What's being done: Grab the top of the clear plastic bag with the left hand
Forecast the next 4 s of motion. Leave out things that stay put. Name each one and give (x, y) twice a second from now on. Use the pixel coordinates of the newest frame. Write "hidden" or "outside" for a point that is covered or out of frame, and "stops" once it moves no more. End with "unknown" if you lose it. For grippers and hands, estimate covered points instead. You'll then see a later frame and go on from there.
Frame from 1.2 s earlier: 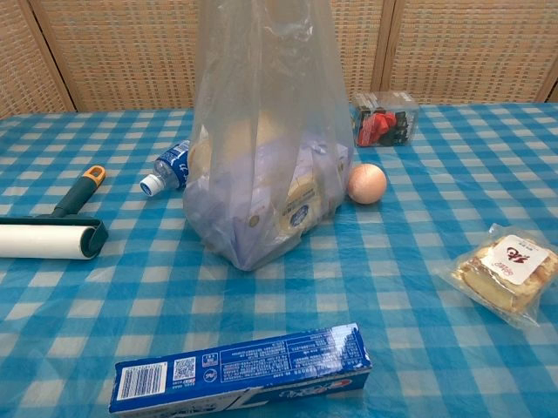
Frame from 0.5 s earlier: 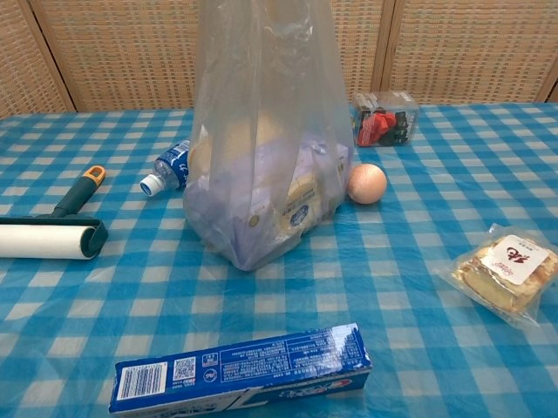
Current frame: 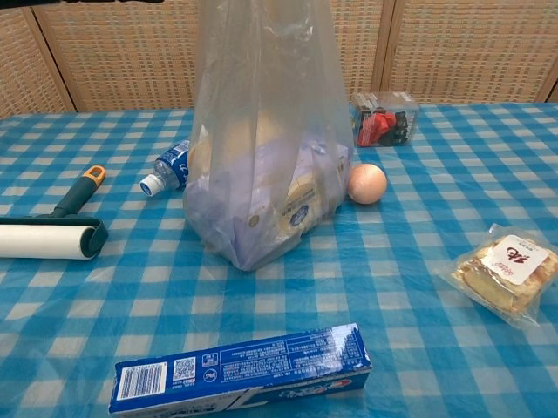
clear plastic bag with groceries: (269, 135) (270, 133) (269, 135) (272, 134) (280, 135) (289, 133) (280, 137) (268, 123) (257, 100)

